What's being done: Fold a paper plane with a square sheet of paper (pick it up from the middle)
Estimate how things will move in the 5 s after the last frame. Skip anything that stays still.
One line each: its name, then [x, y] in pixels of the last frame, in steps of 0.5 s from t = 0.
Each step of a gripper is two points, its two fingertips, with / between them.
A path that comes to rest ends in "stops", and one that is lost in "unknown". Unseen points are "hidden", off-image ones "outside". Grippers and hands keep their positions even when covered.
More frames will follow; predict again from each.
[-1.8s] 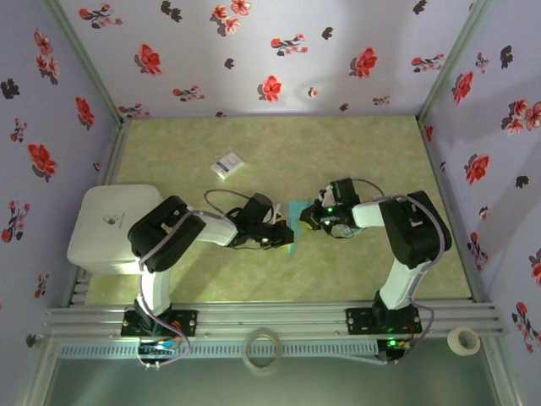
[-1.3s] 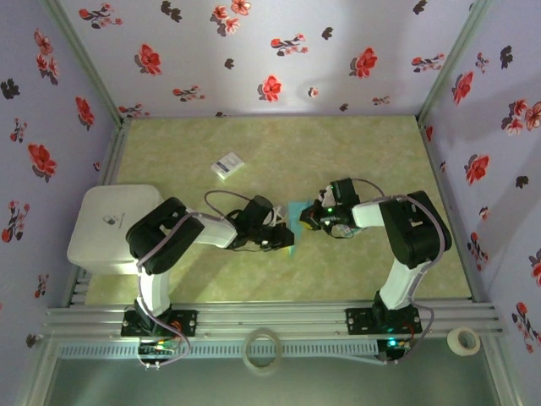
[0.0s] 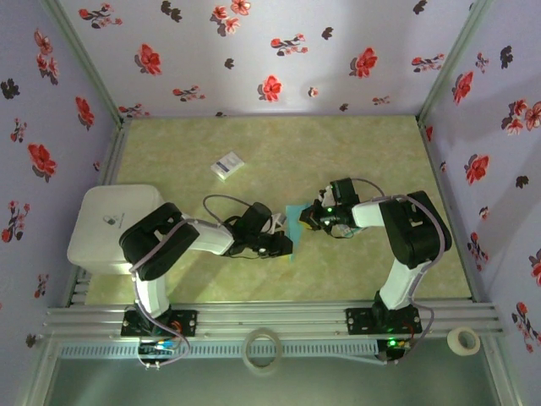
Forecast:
robot's left gripper: [293, 253]/[295, 253] [292, 255]/[295, 254] [292, 258]/[294, 257] [289, 262]/[293, 261] [292, 245]/[294, 245] [297, 237]/[299, 237] [294, 243]/[294, 243] stops

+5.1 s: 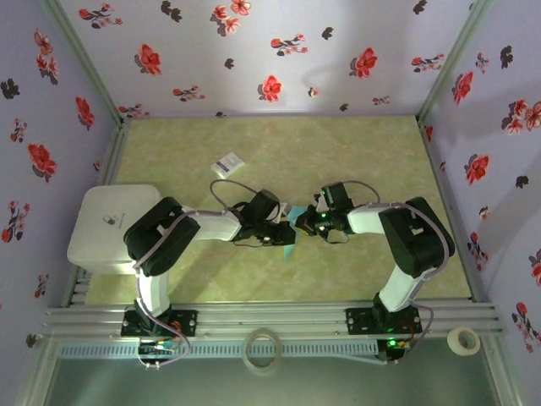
robot's left gripper: [295, 242]/[296, 242] [294, 242]/[294, 242] [294, 242]/[294, 242] [294, 242]/[294, 242] [294, 242]/[294, 242] [294, 242]/[294, 242] [294, 242]/[294, 242] [293, 242]/[293, 242] [298, 238]/[299, 238] [293, 249]/[293, 249] [287, 260]/[287, 260]
robot's right gripper: [296, 227]/[296, 227] [300, 223]/[301, 223] [307, 214]/[308, 215] [319, 204]/[319, 204] [309, 198]/[310, 199] [302, 213]/[302, 214] [298, 218]/[299, 218] [297, 227]/[297, 227] stops

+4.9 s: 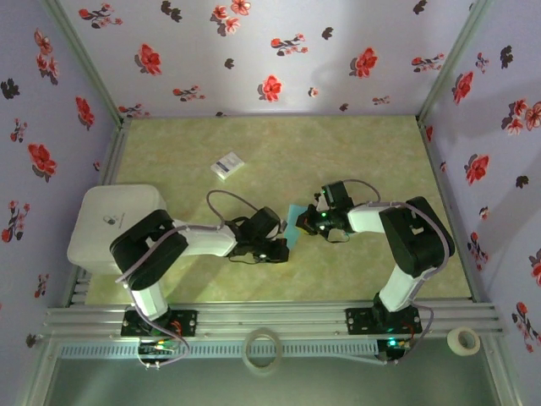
robot's left gripper: [288, 259]/[288, 259] [283, 253]/[283, 253] [296, 237]/[296, 237] [295, 241]/[295, 241] [293, 244]/[293, 244] [293, 244]/[293, 244] [293, 244]/[293, 244] [294, 242]/[295, 242] [289, 252]/[289, 252] [279, 257]/[279, 257] [271, 238]/[277, 237]
robot's right gripper: [297, 226]/[297, 226] [297, 226]/[297, 226] [297, 226]/[297, 226] [299, 226]/[299, 226] [299, 226]/[299, 227] [310, 206]/[310, 206] [300, 227]/[300, 228] [300, 227]/[300, 227] [300, 227]/[300, 227] [299, 226]/[300, 226] [305, 224]/[308, 227]

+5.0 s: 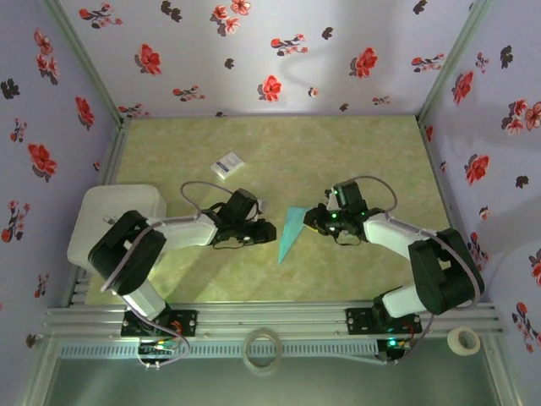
blue paper plane: [292, 228] [292, 228] [292, 228] [292, 228] [293, 227] [291, 224] [288, 221] [283, 219] [269, 217] [254, 217] [252, 222]
robot's left gripper: [271, 238]/[276, 237] [277, 239]/[283, 238] [280, 239]/[285, 238] [281, 241]/[285, 240] [283, 242]/[287, 240] [288, 242]/[290, 241] [289, 242]/[289, 242] [280, 234]/[280, 234] [267, 232]/[267, 232] [252, 232]/[253, 232] [245, 237]/[245, 237]
robot's right gripper: [304, 221]/[307, 224] [302, 233]/[304, 235] [300, 236]/[301, 237] [298, 240]/[299, 241] [298, 242]/[300, 243] [298, 243]/[299, 244] [300, 237]/[302, 239] [304, 234]/[307, 237] [307, 230]/[313, 235] [314, 227]/[324, 234] [318, 226]/[330, 235]

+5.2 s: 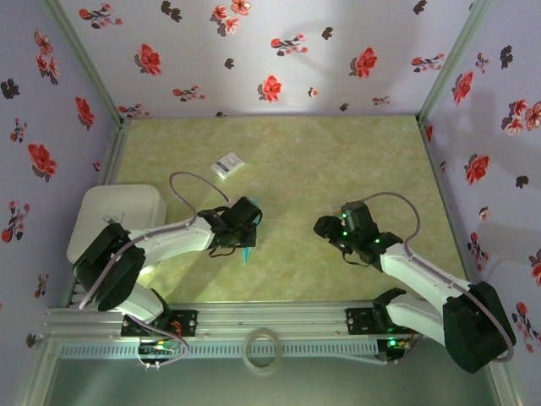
robot's left gripper: [247, 237]/[247, 237] [250, 239]/[251, 239] [248, 240]/[250, 240] [247, 240]/[251, 240] [247, 241]/[251, 241] [247, 243]/[252, 243] [249, 242]/[256, 242] [250, 241]/[259, 241] [253, 240]/[263, 239] [253, 240]/[265, 238] [245, 228]/[263, 224]
robot's right gripper: [318, 226]/[331, 235] [319, 229]/[332, 238] [319, 229]/[333, 238] [319, 229]/[332, 239] [318, 230]/[332, 240] [317, 230]/[330, 240] [317, 230]/[330, 240] [318, 229]/[331, 239] [319, 229]/[333, 239] [326, 227]/[339, 238] [332, 219]/[348, 229]

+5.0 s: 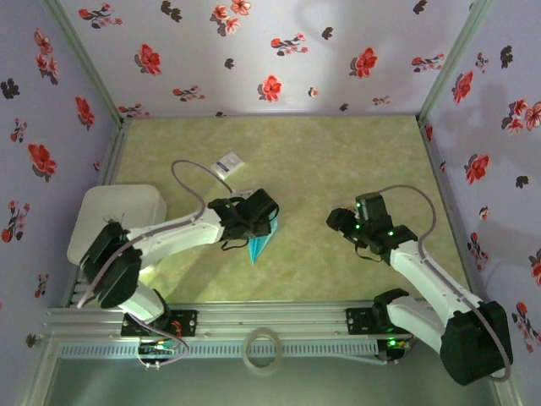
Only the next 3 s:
robot's left gripper: [245, 228]/[263, 224] [218, 223]/[235, 218] [171, 200]/[198, 194] [140, 204]/[170, 199] [146, 187]/[175, 185] stops
robot's right gripper: [332, 219]/[348, 230] [342, 210]/[361, 219] [366, 195]/[390, 201] [369, 188]/[392, 193] stops

